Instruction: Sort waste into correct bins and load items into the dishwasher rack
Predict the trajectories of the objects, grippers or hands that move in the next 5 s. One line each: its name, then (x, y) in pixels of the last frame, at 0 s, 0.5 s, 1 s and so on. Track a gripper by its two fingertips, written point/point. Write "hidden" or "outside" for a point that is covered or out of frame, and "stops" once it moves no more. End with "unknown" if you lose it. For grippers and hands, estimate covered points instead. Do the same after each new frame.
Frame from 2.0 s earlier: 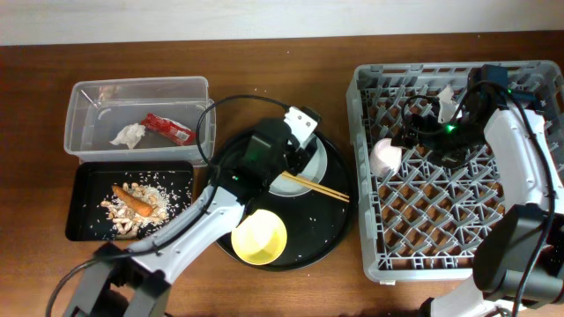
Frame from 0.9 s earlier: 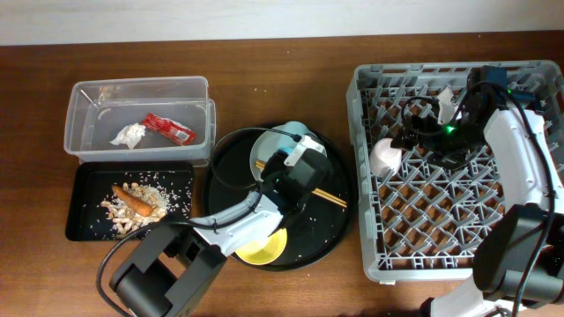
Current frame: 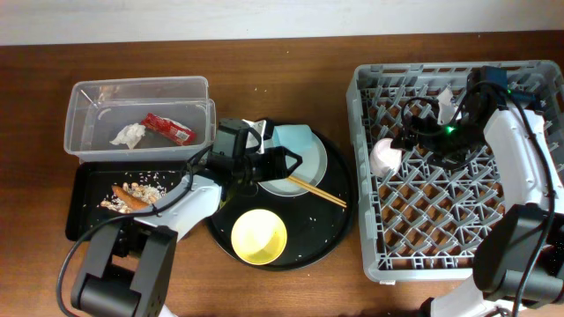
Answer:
light blue cup: (292, 141) (292, 138) (288, 135) (308, 132) (333, 140) (335, 144) (333, 142) (332, 140) (333, 134) (339, 125) (381, 110)
robot's left gripper: (285, 162)/(302, 159) (276, 138)/(292, 139) (288, 138)/(295, 139) (291, 136)/(291, 136) (318, 145)/(318, 145) (320, 149)/(320, 149) (320, 150)/(320, 150) (320, 149)/(320, 149) (320, 150)/(318, 155) (312, 150)/(310, 155) (299, 141)/(298, 148)
robot's right gripper: (392, 144)/(426, 159) (392, 144)/(426, 159) (392, 144)/(426, 159) (368, 153)/(382, 159) (341, 151)/(347, 146) (345, 143)/(347, 140) (330, 154)/(333, 149) (332, 150)/(334, 147) (335, 146)/(336, 142) (339, 132)/(339, 127) (388, 104)/(403, 108)

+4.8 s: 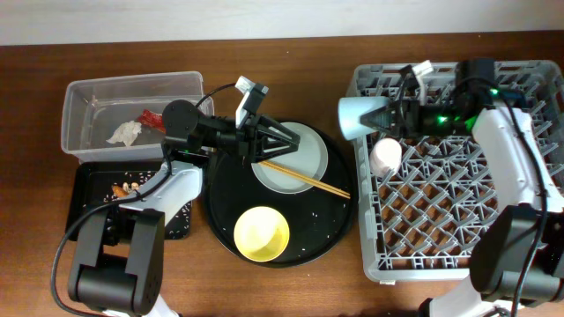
light blue cup: (363, 116) (407, 100) (412, 105) (403, 113) hidden (403, 114) stops
yellow bowl: (262, 233) (262, 233) (262, 233) (262, 233) (262, 233) (262, 233) (262, 233) (262, 233) (263, 233) (263, 233) (264, 176)
robot's left gripper: (299, 141)/(298, 147) (299, 156)/(299, 160) (294, 153)/(297, 156) (291, 155)/(296, 158) (205, 166)/(248, 178) (147, 184)/(185, 164) (129, 186)/(164, 161) stops
robot's right gripper: (364, 120)/(371, 120) (418, 96)/(438, 99) (401, 102)/(420, 104) (397, 104)/(432, 109) (367, 129)/(387, 132) (255, 212)/(274, 204) (225, 251)/(243, 240) (228, 248)/(243, 239) (238, 252)/(245, 247) (239, 253)/(245, 249) (243, 186)/(243, 186)

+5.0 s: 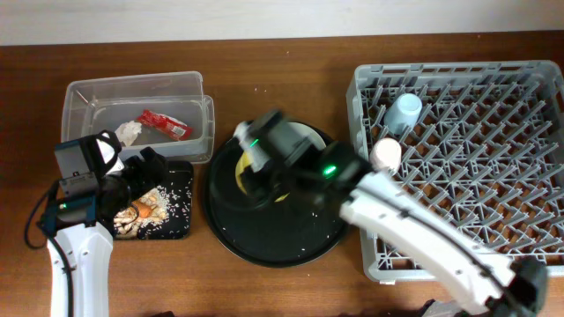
yellow bowl: (264, 176) (465, 70) (468, 81) (475, 98) (483, 114) (481, 114) (481, 120) stops
robot's right gripper: (243, 186)/(243, 186) (474, 71)/(474, 71) (482, 77)/(482, 77) (506, 99)/(504, 103) (470, 76)/(485, 82) (478, 115)/(496, 124) (468, 94)/(486, 103) (306, 186)/(329, 173) (286, 180)/(287, 178) (291, 191)/(300, 180) (296, 172)/(309, 159)

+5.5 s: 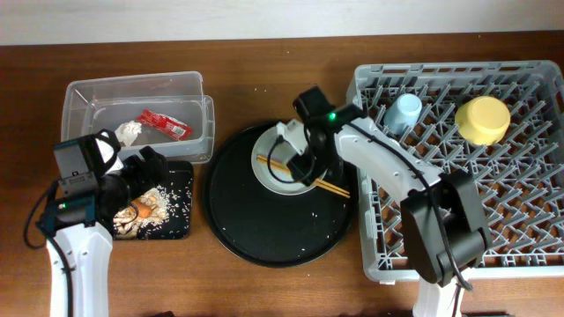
wooden chopstick: (303, 175) (303, 176) (302, 176) (302, 176) (302, 176) (302, 175) (303, 172) (304, 170) (303, 171) (298, 158) (357, 142)
robot's right gripper: (295, 177)/(309, 164) (296, 172)/(310, 157) (305, 167)/(320, 152) (305, 176)/(315, 164) (303, 183)/(312, 173) (299, 180)/(308, 170) (302, 177)/(307, 172) (300, 168)/(301, 168) (305, 170)/(309, 167) (306, 176)/(308, 175) (344, 145)/(344, 145)

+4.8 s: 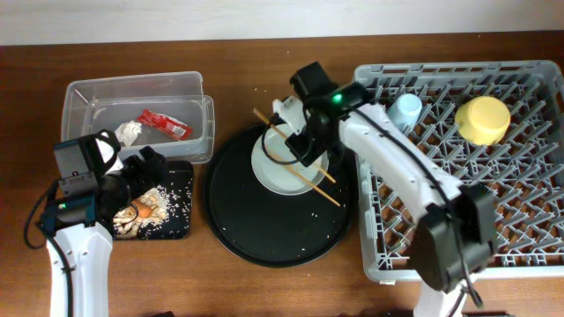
wooden chopstick: (294, 145) (419, 144) (460, 146) (449, 140) (441, 146) (430, 153) stops
wooden chopstick: (300, 176) (300, 176) (300, 176) (300, 176) (300, 176) (300, 176) (300, 176) (300, 176) (400, 126) (429, 137) (434, 145)
robot's right gripper: (297, 153)/(297, 153) (446, 160)/(446, 160) (459, 148)/(459, 148) (446, 147)/(447, 147) (439, 147)/(457, 146) (340, 119)/(345, 118) (288, 169)/(297, 163) (299, 182)/(305, 178) (396, 125)/(397, 125) (457, 122)/(458, 122) (409, 135)/(425, 138)

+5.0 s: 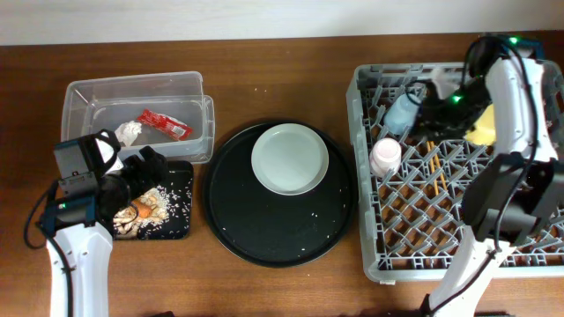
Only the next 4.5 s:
pale grey plate: (290, 159) (290, 159) (290, 162) (319, 156) (445, 95) (452, 113) (456, 125) stops
robot's right gripper: (409, 135)/(425, 138) (256, 175)/(275, 164) (314, 165)/(334, 162) (324, 157)/(324, 156) (531, 99)/(531, 99) (519, 108)/(519, 108) (496, 102)/(496, 102) (356, 99)/(398, 77) (338, 103)/(377, 81) (420, 250)/(488, 224)

